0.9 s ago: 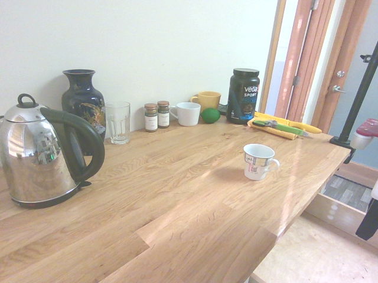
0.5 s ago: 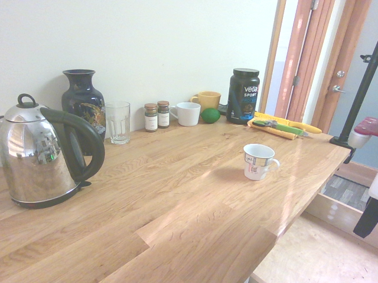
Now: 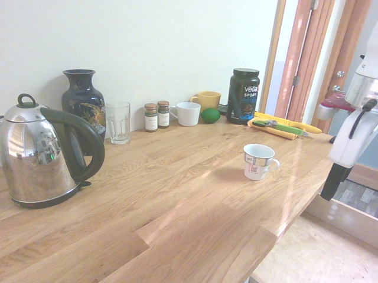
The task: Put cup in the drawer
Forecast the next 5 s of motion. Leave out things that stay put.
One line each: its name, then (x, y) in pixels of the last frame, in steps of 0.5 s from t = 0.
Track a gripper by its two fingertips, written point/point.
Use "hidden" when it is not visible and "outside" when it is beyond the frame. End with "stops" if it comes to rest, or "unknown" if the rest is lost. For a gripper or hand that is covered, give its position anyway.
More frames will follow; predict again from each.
white patterned cup: (259, 162) (259, 162) (260, 163) (260, 163) (263, 164) (264, 165) (265, 165) (265, 166) (266, 166) (268, 166) (295, 168)
Franka gripper: (325, 199)/(342, 180) (297, 187)/(315, 171) (269, 175)/(288, 161) (249, 174)/(269, 158) (247, 182)/(268, 164) (246, 187)/(267, 169) (247, 186)/(265, 170) (251, 183)/(262, 174) (254, 180)/(258, 176) (255, 179)/(260, 175) (284, 176)/(288, 172)

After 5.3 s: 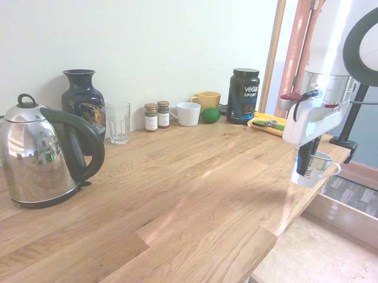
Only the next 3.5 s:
white patterned cup: (311, 169) (347, 182) (376, 212) (374, 242) (367, 259) (362, 261) stops
Franka gripper: (301, 175)/(305, 170) (338, 190)/(343, 185) (377, 224)/(377, 219) (375, 256)/(377, 251) (366, 272)/(371, 268) (358, 276)/(363, 271) (356, 278)/(362, 270) (352, 272)/(366, 258)

